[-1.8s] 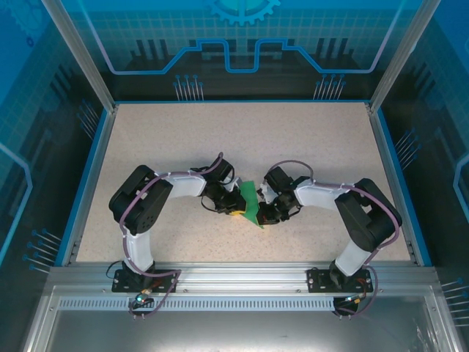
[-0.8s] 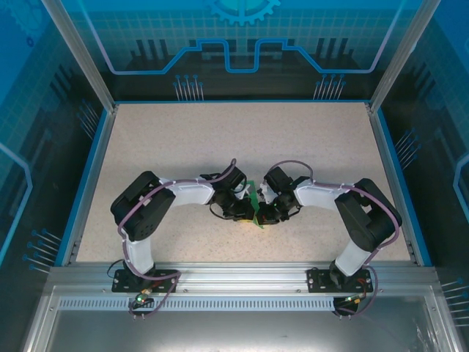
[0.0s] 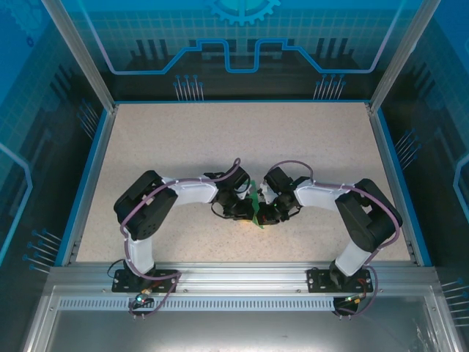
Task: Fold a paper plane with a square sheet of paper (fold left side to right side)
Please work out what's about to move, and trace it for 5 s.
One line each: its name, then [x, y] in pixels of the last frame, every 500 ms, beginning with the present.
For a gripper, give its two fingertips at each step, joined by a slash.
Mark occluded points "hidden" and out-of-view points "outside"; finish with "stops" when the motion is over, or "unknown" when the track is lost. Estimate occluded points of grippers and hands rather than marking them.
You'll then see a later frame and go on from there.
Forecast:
robot's left gripper: [248, 219]/[250, 219] [233, 209]/[235, 209] [217, 202]/[224, 201] [228, 207]/[237, 202] [238, 203]/[245, 199] [241, 198]/[247, 194] [240, 200]/[246, 195] [231, 194]/[239, 187] [225, 204]/[232, 200] [233, 206]/[240, 201] [238, 205]/[246, 200]
robot's right gripper: [260, 224]/[260, 224] [260, 224]/[260, 224] [261, 223]/[263, 223] [262, 211]/[272, 209] [255, 221]/[266, 213] [250, 223]/[260, 214] [254, 221]/[257, 218] stops

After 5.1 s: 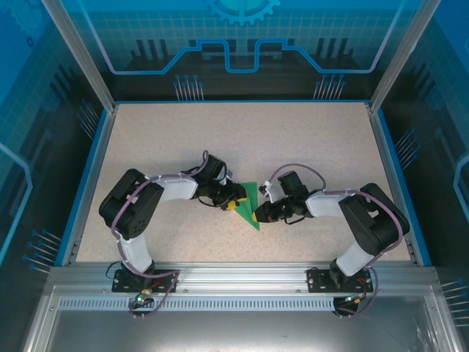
robot's right gripper: [253, 218]/[253, 218] [255, 218]/[255, 218] [256, 217]/[259, 217] [254, 223]/[262, 220] [254, 224]/[259, 222] [255, 224]/[257, 224] [255, 223]/[255, 223] [253, 222]/[253, 222] [252, 221]/[253, 221] [256, 209]/[263, 208] [250, 200]/[256, 201]

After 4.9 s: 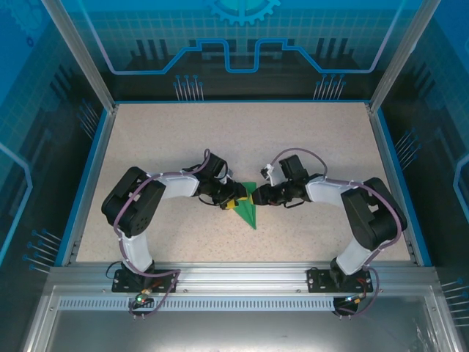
robot's left gripper: [238, 205]/[246, 199] [238, 205]/[246, 199] [238, 205]/[246, 199] [238, 205]/[246, 199] [238, 205]/[246, 199] [243, 195]/[248, 192] [246, 198]/[251, 195] stops
robot's right gripper: [251, 201]/[257, 201] [251, 201]/[252, 201] [254, 202]/[254, 202] [255, 204]/[255, 204] [254, 203]/[254, 203] [254, 204]/[254, 204] [254, 204]/[254, 204] [254, 204]/[255, 204] [254, 198]/[257, 197] [247, 222]/[250, 222] [247, 223]/[250, 223]

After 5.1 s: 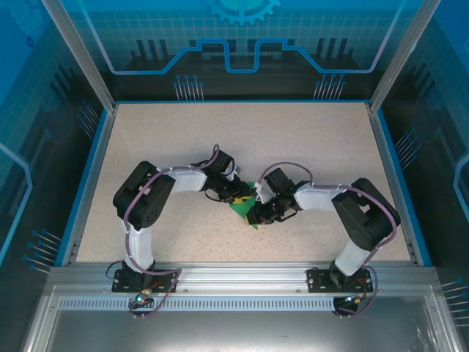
robot's left gripper: [245, 201]/[250, 198] [245, 201]/[250, 198] [245, 201]/[250, 198] [245, 201]/[250, 198] [245, 201]/[250, 198] [245, 200]/[250, 198] [243, 194]/[249, 191] [233, 177]/[238, 174] [235, 180]/[240, 178] [251, 208]/[255, 206] [253, 213]/[256, 211]
robot's right gripper: [247, 223]/[250, 223] [248, 224]/[251, 224] [248, 227]/[251, 227] [255, 234]/[258, 234] [252, 220]/[252, 220] [253, 221]/[253, 221] stops

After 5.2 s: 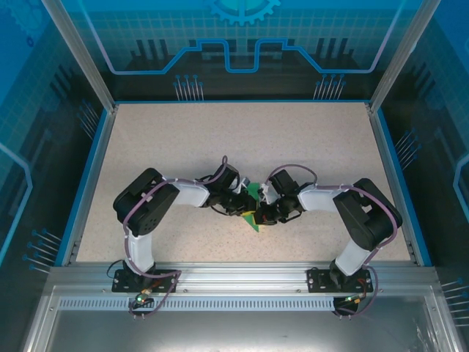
green folded paper: [247, 203] [248, 203] [249, 203] [250, 203] [250, 203] [250, 198] [249, 175] [245, 149] [246, 151] [249, 153] [265, 158]
robot's left gripper: [254, 212]/[257, 211] [254, 209]/[256, 208] [246, 194]/[249, 193] [228, 169]/[237, 166] [237, 197]/[245, 193] [254, 196]/[256, 194] [245, 155]/[246, 155] [245, 139]/[246, 138] [246, 141]/[246, 140] [233, 148]/[241, 144] [186, 159]/[206, 155]
robot's right gripper: [255, 224]/[255, 224] [256, 223]/[256, 223] [256, 222]/[256, 222] [255, 218]/[261, 218] [270, 197]/[289, 200] [276, 196]/[293, 199] [277, 185]/[286, 192] [257, 171]/[261, 177] [250, 163]/[251, 165] [254, 164]/[255, 164] [266, 173]/[267, 173]

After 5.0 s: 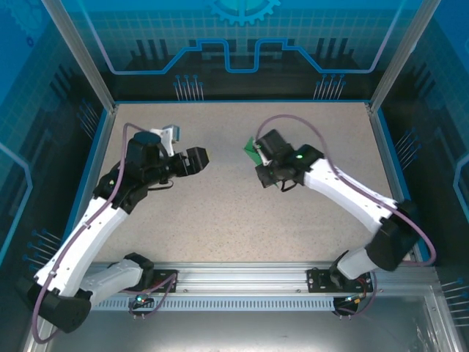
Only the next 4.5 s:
green folded paper: [265, 158] [255, 191] [257, 194] [259, 199] [259, 199] [259, 199] [254, 199] [251, 200] stops
robot's left gripper: [187, 158]/[207, 154] [160, 169]/[186, 162] [165, 173]/[190, 166] [195, 186]/[213, 178] [224, 200]/[240, 193] [245, 193]/[255, 189] [244, 190]/[245, 189] stops
robot's right gripper: [266, 173]/[267, 172] [268, 186]/[268, 185] [258, 217]/[263, 204] [262, 206]/[283, 192] [274, 189]/[296, 188] [279, 188]/[298, 191] [269, 189]/[286, 191] [257, 186]/[265, 189] [255, 187]/[259, 189] [257, 189]/[260, 191]

